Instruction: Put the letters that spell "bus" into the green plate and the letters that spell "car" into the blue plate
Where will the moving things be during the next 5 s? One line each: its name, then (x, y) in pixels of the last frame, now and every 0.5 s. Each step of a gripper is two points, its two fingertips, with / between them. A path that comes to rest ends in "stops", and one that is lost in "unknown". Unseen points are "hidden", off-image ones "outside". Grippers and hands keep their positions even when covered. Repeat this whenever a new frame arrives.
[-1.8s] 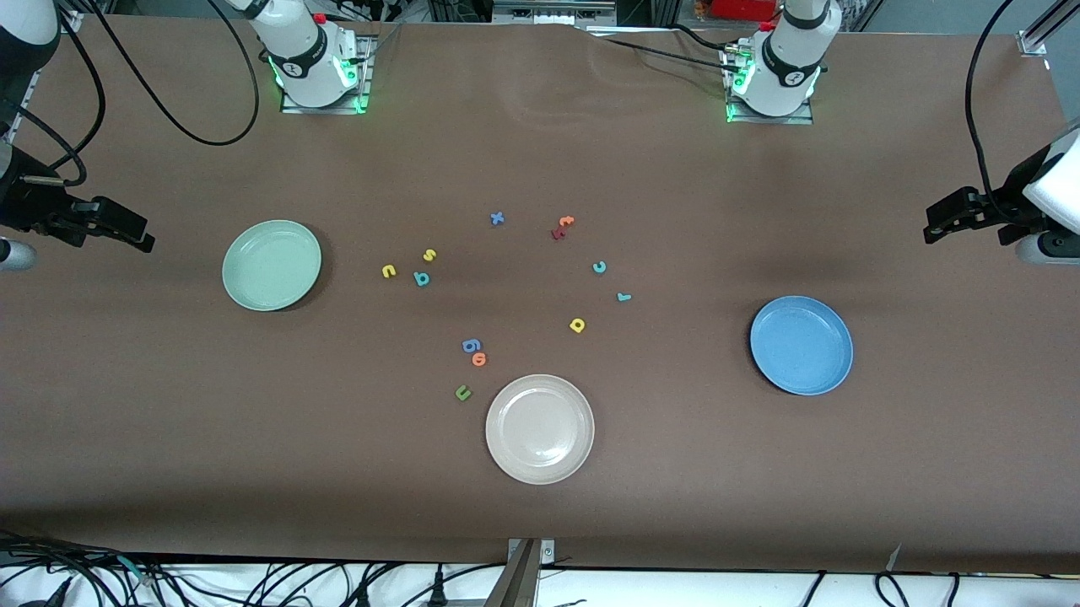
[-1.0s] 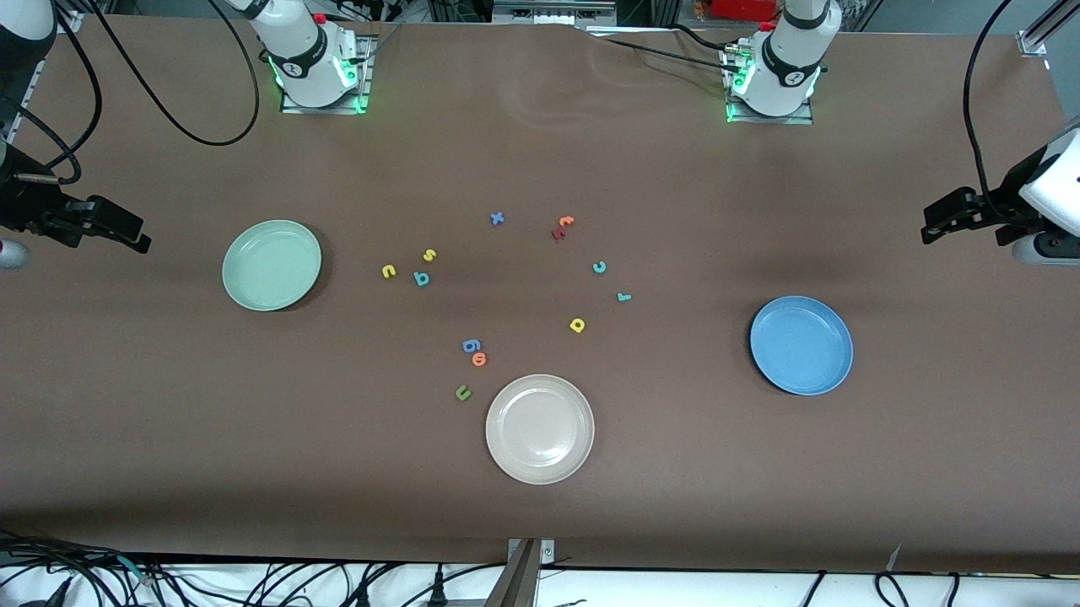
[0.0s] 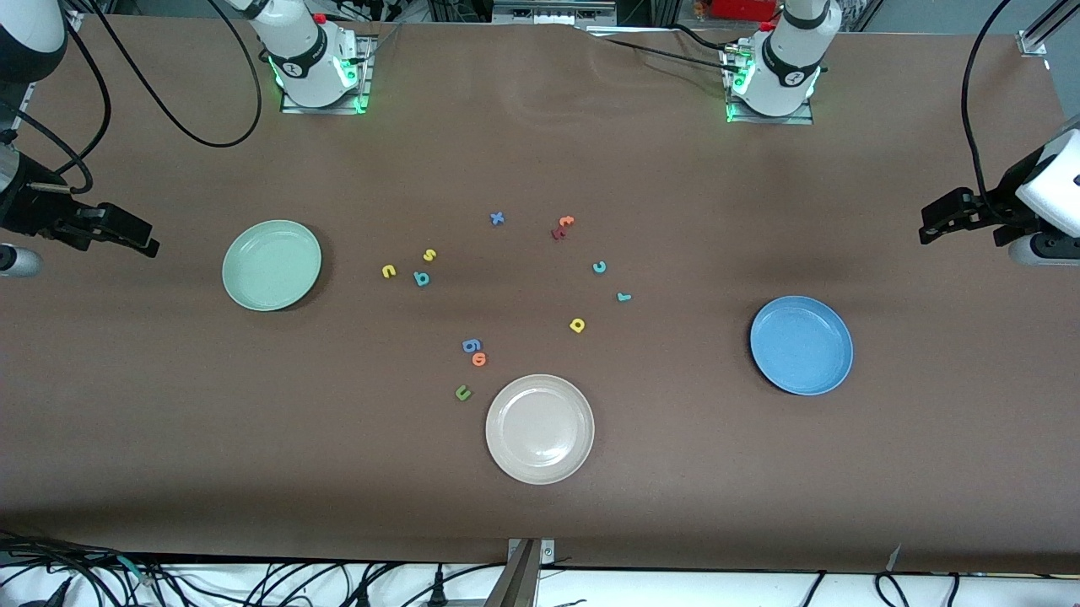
robot's left gripper: (923, 237)/(993, 239) (922, 237)/(991, 239) (922, 237)/(991, 239) (922, 237)/(991, 239) (921, 237)/(990, 239) (920, 237)/(989, 239) (919, 238)/(988, 240) (916, 238)/(985, 239) (866, 239)/(931, 245) (764, 253)/(821, 253) (674, 274)/(725, 270)
robot's right gripper: (93, 246)/(154, 251) (100, 247)/(162, 253) (101, 247)/(162, 253) (101, 247)/(162, 253) (104, 248)/(165, 253) (105, 248)/(166, 253) (106, 248)/(168, 252) (122, 247)/(183, 253) (192, 244)/(251, 255) (277, 239)/(330, 253) (329, 239)/(375, 251)

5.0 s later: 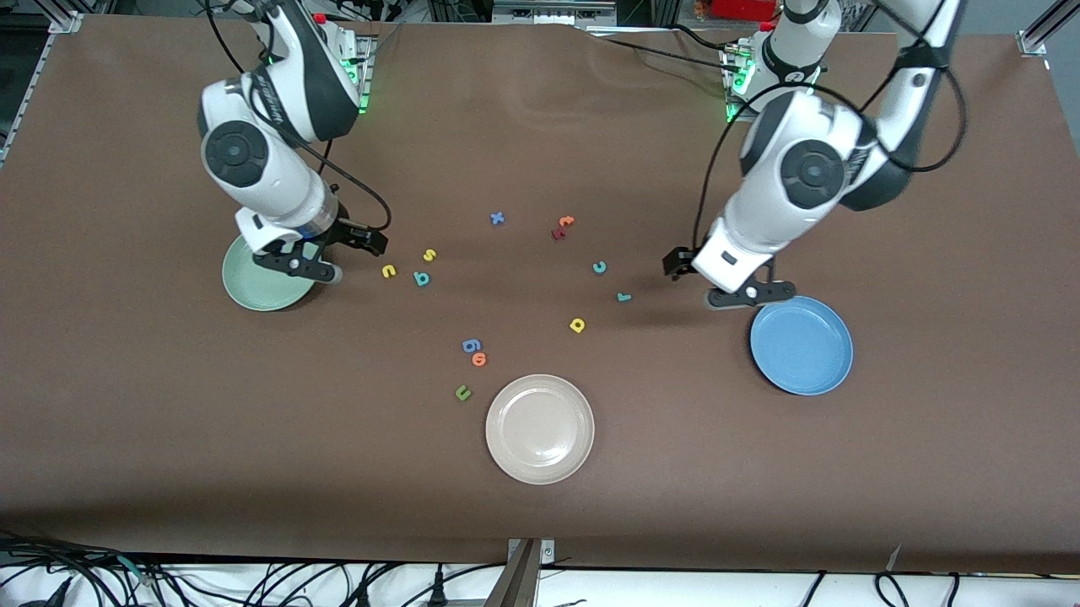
robot's left gripper: (675, 274)/(725, 270) (630, 275)/(673, 267) (607, 288)/(647, 281) (604, 295)/(642, 289) (605, 294)/(635, 290) (607, 296)/(633, 293) (612, 297)/(630, 295) (613, 296)/(627, 295) (615, 294)/(628, 292) (633, 305)/(647, 304) (712, 323)/(727, 323)
robot's right gripper: (328, 239)/(375, 251) (349, 244)/(393, 247) (366, 256)/(406, 257) (374, 265)/(406, 264) (369, 271)/(400, 266) (371, 274)/(399, 269) (372, 276)/(401, 272) (382, 277)/(395, 275) (369, 273)/(380, 271) (291, 259)/(303, 258) (234, 254)/(246, 254)

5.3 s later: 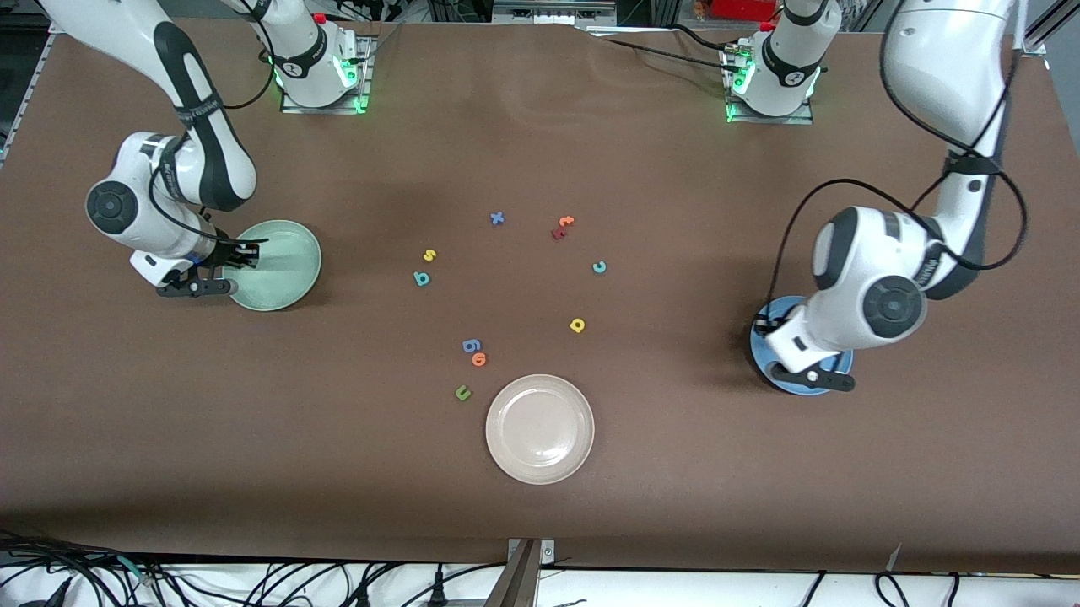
robot's left gripper: (765, 333)/(780, 335) (799, 341)/(816, 346) (770, 333)/(816, 345) (675, 306)/(721, 308) (610, 279)/(651, 269) (597, 271)/(635, 255) (586, 269)/(621, 250) (582, 273)/(612, 253) (585, 270)/(605, 257) stops
robot's right gripper: (241, 265)/(253, 264) (231, 266)/(270, 264) (317, 255)/(361, 263) (390, 267)/(427, 286) (398, 269)/(431, 290) (402, 268)/(432, 291) (404, 271)/(430, 290) (406, 270)/(431, 290) (408, 270)/(431, 289) stops

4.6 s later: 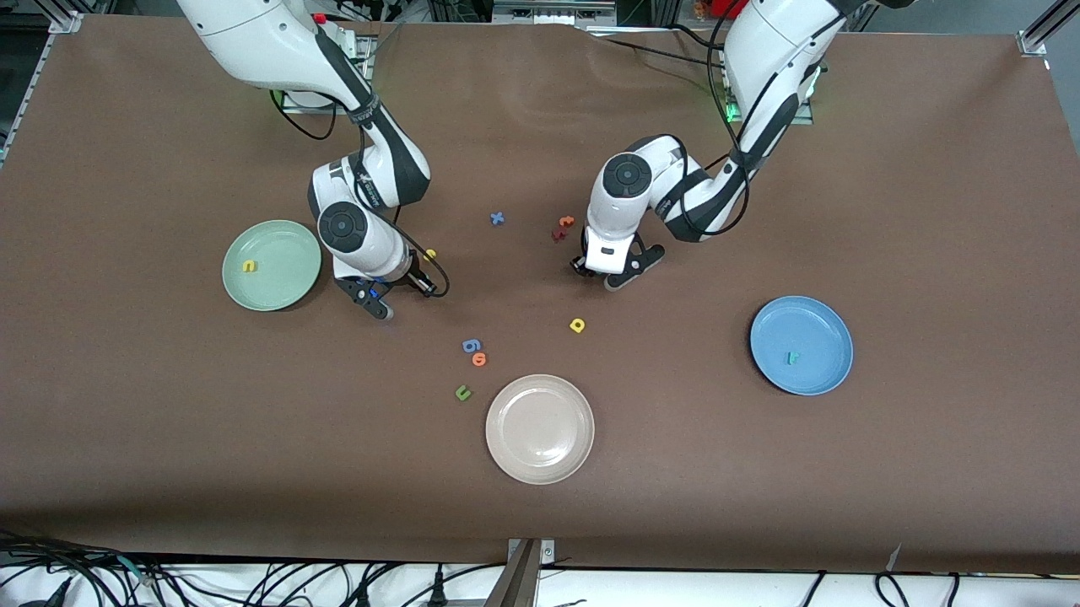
robot's left gripper: (588, 272)/(602, 263) (591, 272)/(602, 265) (591, 272)/(601, 266) (610, 283)/(621, 277) (676, 304)/(690, 300) (764, 322)/(779, 322) (791, 336)/(806, 338) (774, 338)/(817, 346) (673, 334)/(719, 326) (586, 333)/(623, 310) (571, 336)/(601, 308)
robot's right gripper: (413, 275)/(429, 288) (414, 276)/(428, 287) (415, 276)/(427, 287) (408, 264)/(421, 274) (315, 255)/(331, 263) (255, 251)/(271, 256) (249, 248)/(281, 257) (291, 233)/(332, 251) (362, 235)/(399, 257) (402, 233)/(430, 259) (417, 235)/(443, 261)

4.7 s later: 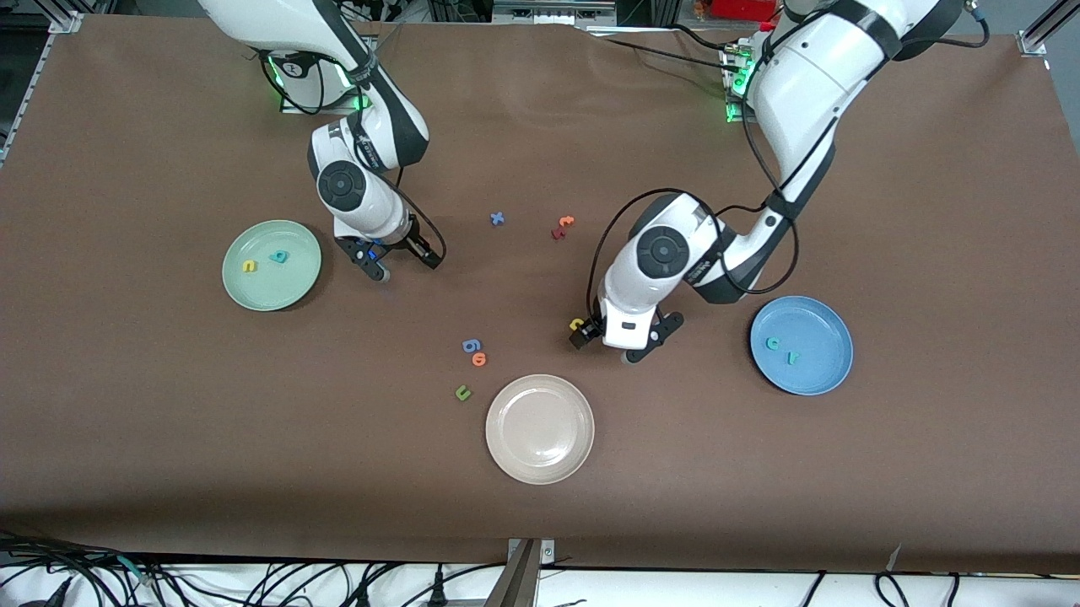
yellow letter a: (577, 324) hidden hidden hidden hidden hidden hidden hidden hidden (785, 341) hidden
robot's left gripper: (580, 339)/(613, 313) (568, 333)/(598, 305) (568, 332)/(596, 305) (572, 330)/(593, 309) (574, 328)/(589, 314) (579, 325)/(589, 316) (592, 324)/(601, 315) (662, 326)/(674, 318) (761, 328)/(776, 326) (787, 332)/(802, 333) (779, 334)/(812, 337)
robot's right gripper: (407, 233)/(434, 259) (418, 236)/(443, 261) (420, 239)/(442, 261) (421, 244)/(443, 265) (429, 253)/(438, 261) (424, 250)/(433, 258) (360, 238)/(371, 246) (289, 244)/(301, 250) (278, 249)/(296, 256) (260, 238)/(301, 253) (208, 232)/(257, 246)

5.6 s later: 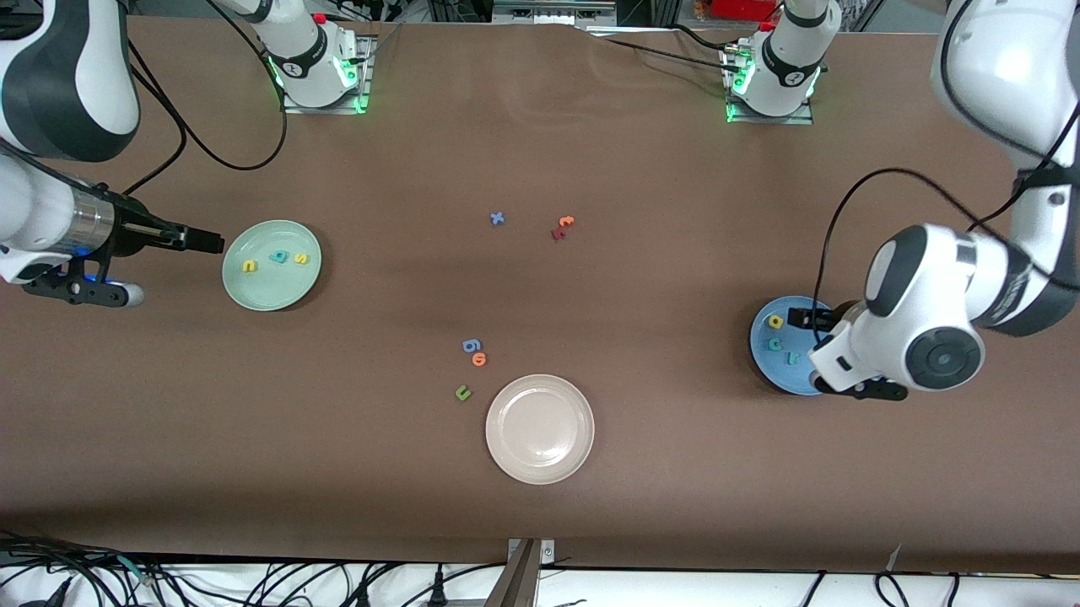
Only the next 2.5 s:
robot's left gripper: (799, 314)/(854, 319) (830, 280)/(891, 282) (897, 244)/(962, 244) (916, 223)/(985, 220) (929, 227)/(1003, 222) (922, 217)/(994, 212)
robot's right gripper: (165, 236)/(221, 245) (132, 226)/(191, 234) (127, 221)/(189, 228) (129, 233)/(190, 238) (139, 233)/(200, 237) (142, 230)/(203, 235)

